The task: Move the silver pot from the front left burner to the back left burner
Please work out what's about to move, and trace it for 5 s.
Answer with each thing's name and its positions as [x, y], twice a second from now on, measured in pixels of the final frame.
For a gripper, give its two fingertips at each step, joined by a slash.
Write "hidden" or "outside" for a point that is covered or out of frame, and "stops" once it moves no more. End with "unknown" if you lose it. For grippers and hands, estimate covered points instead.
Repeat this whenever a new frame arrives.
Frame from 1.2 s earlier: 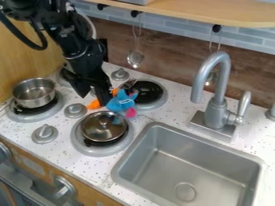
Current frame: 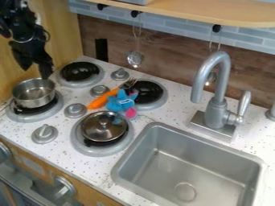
silver pot with wire handle: [34, 93] [34, 93] [34, 93] [29, 96] [27, 93] [32, 80] [33, 68] [47, 72] [56, 71] [71, 61] [77, 61]
black robot gripper: [25, 70]/[46, 79] [24, 86]/[43, 94] [27, 97]/[44, 106] [30, 101]/[43, 109] [35, 99]/[43, 105] [39, 88]/[44, 93] [41, 74]/[46, 79] [55, 79]/[60, 83] [64, 79]/[69, 83] [78, 69]/[83, 73] [83, 68]/[88, 72]

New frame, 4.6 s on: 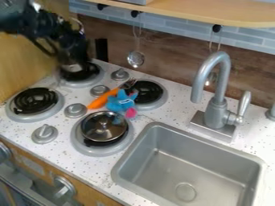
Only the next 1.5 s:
silver pot with wire handle: [74, 59] [77, 61] [78, 64] [78, 65]
black robot gripper: [81, 67]/[86, 71] [84, 69]/[89, 72] [83, 71]/[89, 76] [79, 72]/[89, 82]

